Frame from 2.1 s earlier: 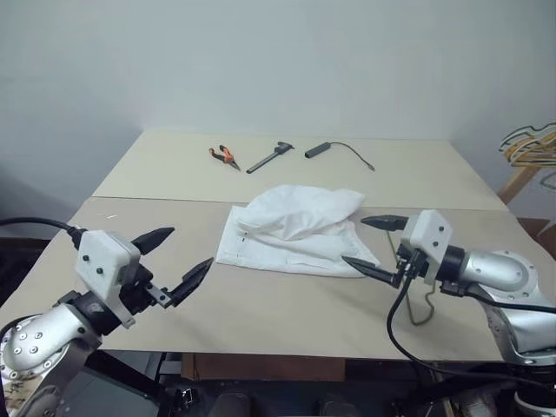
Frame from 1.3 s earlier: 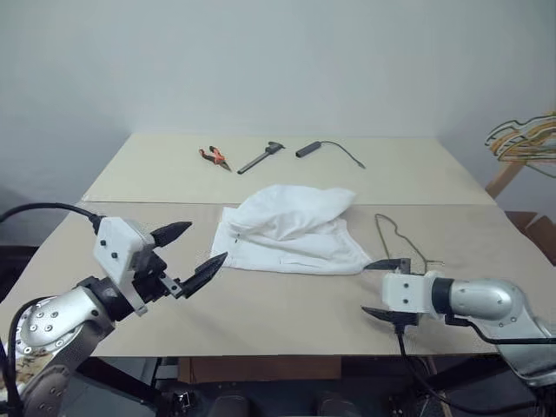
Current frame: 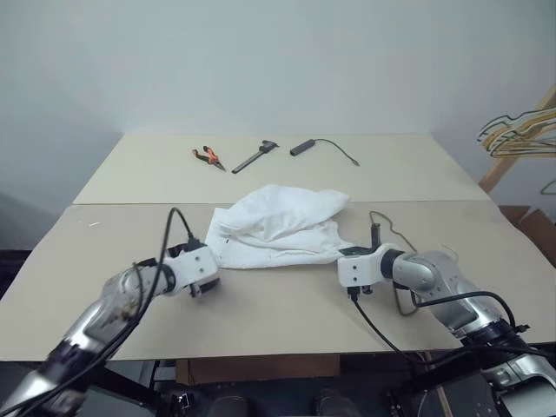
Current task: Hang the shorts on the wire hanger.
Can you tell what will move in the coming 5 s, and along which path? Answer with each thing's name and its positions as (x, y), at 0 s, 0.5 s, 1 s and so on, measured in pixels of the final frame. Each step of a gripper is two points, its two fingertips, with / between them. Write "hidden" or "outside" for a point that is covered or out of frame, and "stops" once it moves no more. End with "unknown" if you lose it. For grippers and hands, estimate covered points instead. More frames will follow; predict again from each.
white shorts: (279, 228) (275, 226) (270, 224) (265, 222) (255, 257) (252, 265) (263, 225) (261, 211) (253, 172) (246, 133) (249, 116)
olive green wire hanger: (404, 259) (395, 255) (383, 251) (371, 246) (377, 248) (384, 250) (375, 246) (366, 243) (376, 245) (385, 246) (387, 245)
left gripper: (211, 242)/(224, 266) (213, 243)/(220, 261) (208, 251)/(211, 263) (202, 259)/(202, 266) (186, 321)/(186, 329) (189, 321)/(189, 328) (195, 250)/(193, 257) (191, 216)/(189, 225) (181, 131)/(179, 139) (171, 46)/(170, 53) (158, 45)/(159, 46)
right gripper: (338, 250)/(341, 259) (336, 240)/(339, 248) (335, 229)/(339, 238) (334, 218)/(339, 227) (330, 268)/(335, 276) (333, 277)/(336, 283) (342, 220)/(345, 227) (343, 197)/(346, 206) (339, 149)/(341, 157) (335, 101)/(336, 109) (332, 51)/(332, 59)

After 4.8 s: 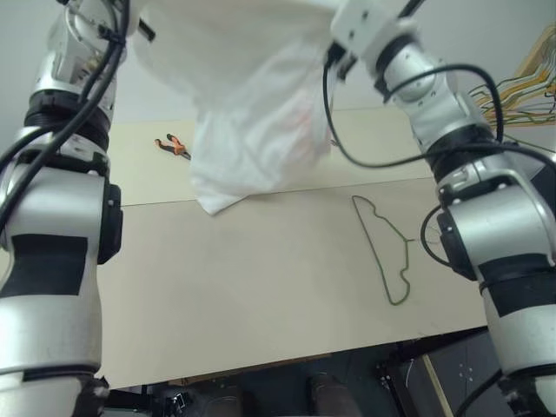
white shorts: (248, 96) (250, 146) (253, 197) (251, 241) (254, 274) (268, 287) (262, 289) (263, 290) (253, 294) (247, 297) (242, 298)
olive green wire hanger: (389, 245) (383, 244) (378, 243) (376, 243) (379, 245) (386, 248) (381, 247) (383, 217) (325, 181) (312, 181) (307, 176)
left gripper: (152, 0)/(153, 0) (167, 112)/(167, 114) (182, 224)/(182, 229) (188, 310)/(187, 317) (186, 359)/(185, 367) (181, 255)/(182, 309) (234, 216)/(245, 267) (241, 194)/(257, 240) (257, 159)/(276, 195) (270, 202)/(279, 228) (267, 207)/(271, 215)
right gripper: (334, 13)/(334, 22) (328, 108)/(329, 116) (321, 203)/(324, 210) (324, 263)/(329, 270) (343, 296)/(348, 304) (395, 276)/(387, 307) (394, 271)/(388, 283) (392, 247)/(390, 253) (374, 191)/(375, 197) (364, 180)/(364, 188) (363, 178)/(361, 195)

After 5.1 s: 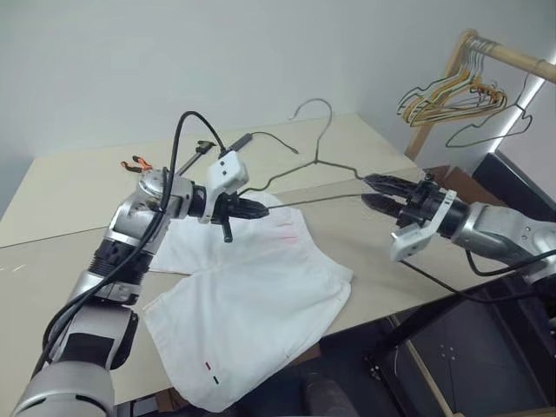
white shorts: (242, 298) (248, 295) (254, 292) (256, 291) (257, 292) (258, 293) (259, 294) (259, 294) (265, 281) (256, 287) (250, 288)
olive green wire hanger: (306, 175) (321, 187) (336, 200) (358, 219) (371, 240) (383, 262) (374, 247) (355, 234) (350, 206) (303, 200) (291, 201)
left gripper: (267, 208)/(269, 213) (257, 206)/(260, 218) (247, 204)/(250, 223) (224, 196)/(229, 226) (231, 208)/(233, 244) (237, 219)/(237, 263) (240, 225)/(239, 272) (238, 227)/(238, 275) (235, 223)/(235, 270) (229, 139)/(230, 188) (251, 186)/(251, 221)
right gripper: (362, 178)/(361, 196) (368, 202)/(367, 216) (375, 226)/(373, 235) (389, 257)/(387, 262) (403, 285)/(401, 291) (417, 314)/(415, 319) (394, 294)/(392, 298) (370, 275)/(368, 279) (367, 250)/(365, 255) (347, 224)/(346, 229) (340, 223)/(337, 229)

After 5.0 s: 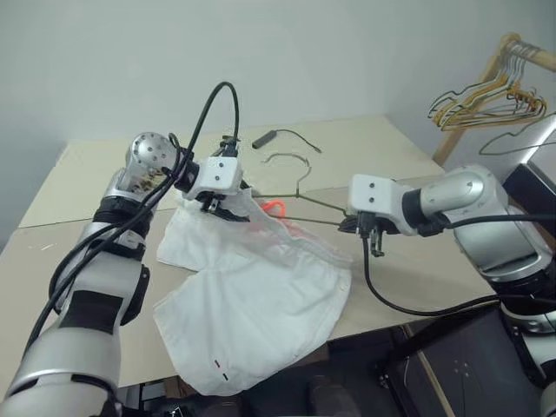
white shorts: (250, 288) (245, 288) (246, 284) (258, 281) (279, 279) (284, 278) (289, 276) (289, 276) (289, 277) stops
olive green wire hanger: (291, 201) (291, 192) (282, 181) (281, 187) (270, 203) (272, 197) (273, 190) (272, 194) (270, 202) (272, 210) (272, 216)
left gripper: (251, 186)/(251, 221) (244, 201)/(248, 209) (234, 204)/(237, 209) (235, 208)/(238, 214) (228, 218)/(232, 224) (231, 216)/(235, 221) (234, 214)/(238, 218) (233, 216)/(236, 221) (234, 217)/(237, 221) (233, 220)/(236, 224) (229, 223)/(233, 227)
right gripper: (340, 223)/(337, 229) (356, 223)/(350, 232) (408, 228)/(390, 249) (370, 239)/(366, 250) (358, 236)/(361, 242) (365, 234)/(365, 240) (371, 232)/(369, 237) (372, 231)/(369, 237) (373, 233)/(369, 238) (373, 233)/(369, 238) (373, 225)/(366, 238)

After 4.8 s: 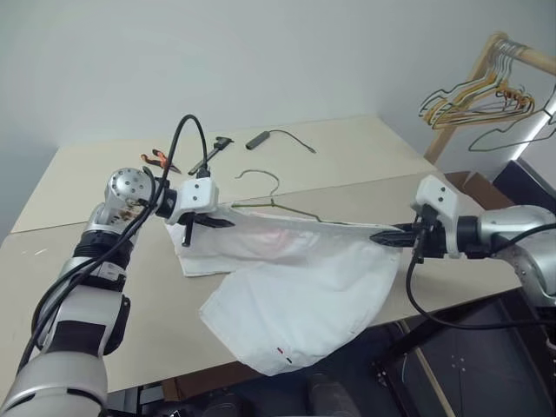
white shorts: (290, 279) (281, 283) (280, 283) (279, 279) (298, 274) (375, 257) (457, 244) (498, 248) (509, 259) (518, 271) (526, 282)
olive green wire hanger: (273, 214) (270, 219) (275, 218) (281, 211) (328, 205) (447, 198) hidden hidden hidden hidden hidden
left gripper: (232, 221)/(235, 225) (225, 226)/(229, 231) (229, 223)/(232, 229) (236, 217)/(239, 223) (232, 129)/(248, 157) (273, 96)/(297, 129) (297, 98)/(323, 130) (298, 105)/(324, 138) (297, 110)/(322, 145) (294, 110)/(320, 146) (280, 123)/(305, 159)
right gripper: (373, 233)/(369, 238) (373, 214)/(361, 238) (340, 221)/(332, 244) (321, 236)/(318, 247) (351, 254)/(348, 259) (437, 250)/(436, 256) outside outside outside outside outside

